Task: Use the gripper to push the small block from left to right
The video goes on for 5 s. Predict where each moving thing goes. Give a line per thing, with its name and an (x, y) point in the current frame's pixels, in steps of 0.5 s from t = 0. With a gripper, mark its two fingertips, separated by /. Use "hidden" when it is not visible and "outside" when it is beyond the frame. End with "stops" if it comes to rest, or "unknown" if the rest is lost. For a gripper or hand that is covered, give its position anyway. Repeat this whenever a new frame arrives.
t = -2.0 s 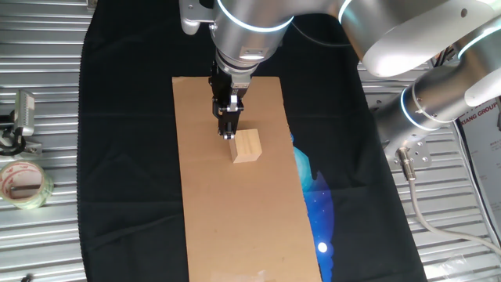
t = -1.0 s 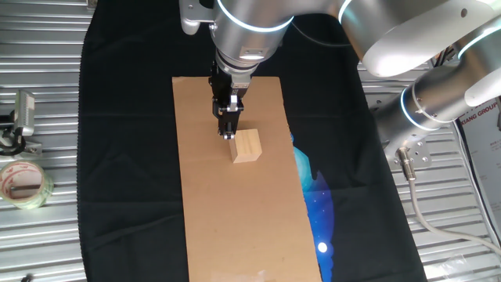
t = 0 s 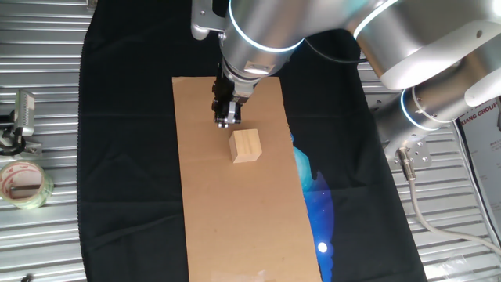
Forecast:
gripper: (225, 127)/(220, 125) (225, 123)/(220, 121) (225, 123)/(220, 121) (229, 121)/(225, 120) (234, 121)/(229, 120) (236, 122)/(231, 121) (236, 123)/(232, 121) stops

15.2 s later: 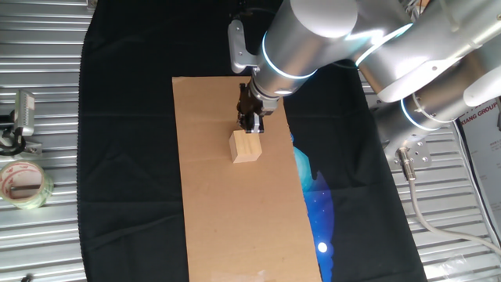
gripper: (247, 128)/(242, 126) (246, 129)/(241, 127) (246, 130)/(241, 128) (246, 131)/(241, 130) (246, 132)/(241, 130) (246, 132)/(241, 131) (246, 133)/(241, 132) (246, 134)/(241, 132) (245, 135)/(241, 134) stops

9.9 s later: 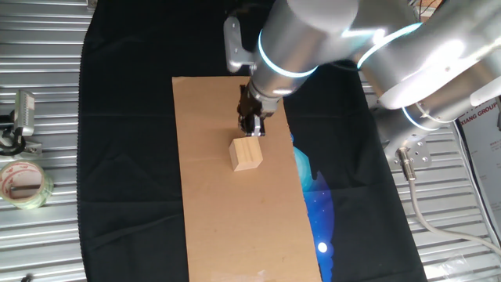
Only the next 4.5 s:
gripper: (248, 131)/(243, 129) (253, 127)/(248, 125) (254, 126)/(249, 125) (255, 126)/(250, 124) (255, 124)/(251, 123) stops

